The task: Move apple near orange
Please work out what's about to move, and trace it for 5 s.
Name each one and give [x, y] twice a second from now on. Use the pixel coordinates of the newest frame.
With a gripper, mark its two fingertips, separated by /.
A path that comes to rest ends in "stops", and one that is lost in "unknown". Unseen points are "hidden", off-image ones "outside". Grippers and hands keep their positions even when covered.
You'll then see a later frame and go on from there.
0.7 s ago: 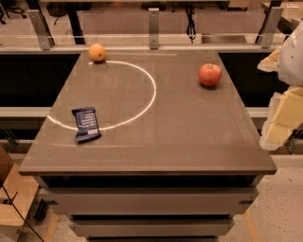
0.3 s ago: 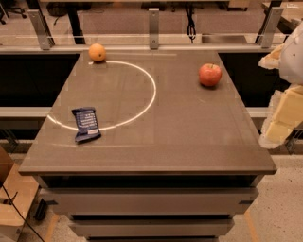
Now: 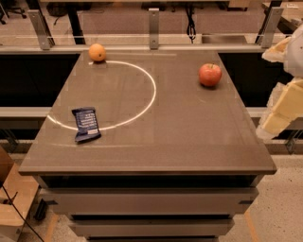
robot gripper: [261, 134]/[264, 56] [255, 121]/[267, 47] [244, 112]/[263, 45] [231, 105]/[255, 47] [217, 95]/[247, 49] [209, 91]/[240, 49] [202, 88]/[234, 49] [194, 85]/[226, 50] [189, 86]/[219, 54] [188, 88]/[215, 59] [189, 88]/[212, 64]

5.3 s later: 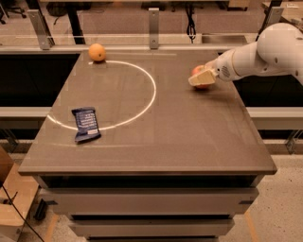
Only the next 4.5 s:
red apple: [202, 77] [193, 65] [183, 60] [172, 58] [162, 56] [143, 54] [129, 55] [122, 56] [118, 56] [119, 58]
robot gripper: [191, 82]/[199, 68] [182, 69]/[190, 56] [172, 64]/[180, 50] [162, 61]/[170, 49] [151, 59]/[160, 47] [133, 57]/[140, 45] [119, 58]/[126, 46] [111, 58]/[119, 47] [107, 57]/[116, 47] [109, 58]/[117, 48]

